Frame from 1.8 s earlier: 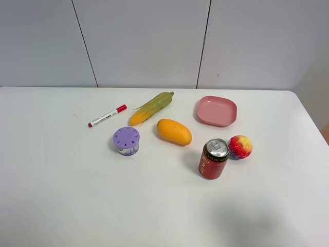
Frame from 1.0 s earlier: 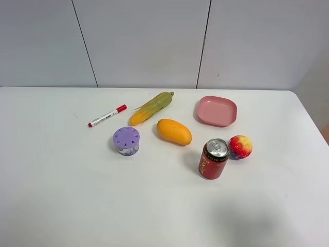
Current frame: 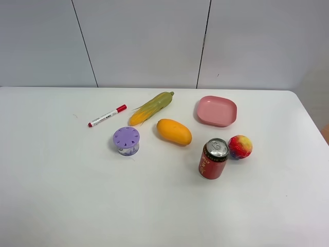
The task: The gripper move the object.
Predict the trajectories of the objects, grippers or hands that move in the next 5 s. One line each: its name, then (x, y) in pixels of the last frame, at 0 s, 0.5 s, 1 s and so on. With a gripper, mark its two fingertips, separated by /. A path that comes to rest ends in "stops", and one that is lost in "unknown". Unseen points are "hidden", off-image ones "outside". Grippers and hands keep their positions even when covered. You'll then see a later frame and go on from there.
rainbow-colored ball: (240, 147) (240, 147) (240, 147) (240, 147) (240, 147) (240, 147) (240, 147) (250, 127) (252, 100) (182, 79) (114, 98)
black robot gripper: outside outside (254, 111)/(300, 125) (239, 123)/(282, 134) (229, 134)/(269, 142) (227, 142)/(263, 150) (225, 149)/(257, 157) (234, 133)/(263, 137) (235, 109)/(262, 111) (170, 97)/(185, 81) (107, 117)/(117, 95)

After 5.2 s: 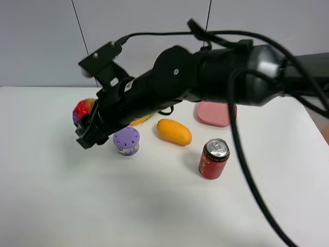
rainbow-colored ball: (88, 114) (101, 159) (147, 165) (148, 172) (146, 171) (150, 168) (152, 175) stops
black robot gripper: (82, 133)/(93, 110) (98, 177)/(105, 154) (146, 183)/(150, 158) (146, 191)/(151, 166) (143, 190)/(148, 165) (148, 186)/(152, 161) (150, 191)/(154, 167) (151, 194)/(155, 166) (151, 196)/(155, 161) (154, 193)/(158, 156) (159, 180)/(166, 140)

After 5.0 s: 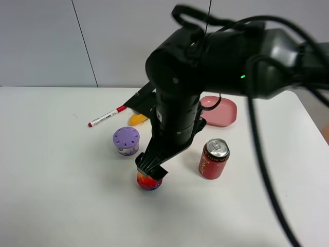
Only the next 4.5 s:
black robot gripper: (159, 180)/(166, 140) (179, 147)/(187, 110) (228, 109)/(230, 77) (288, 82)/(315, 70) outside outside outside outside outside outside

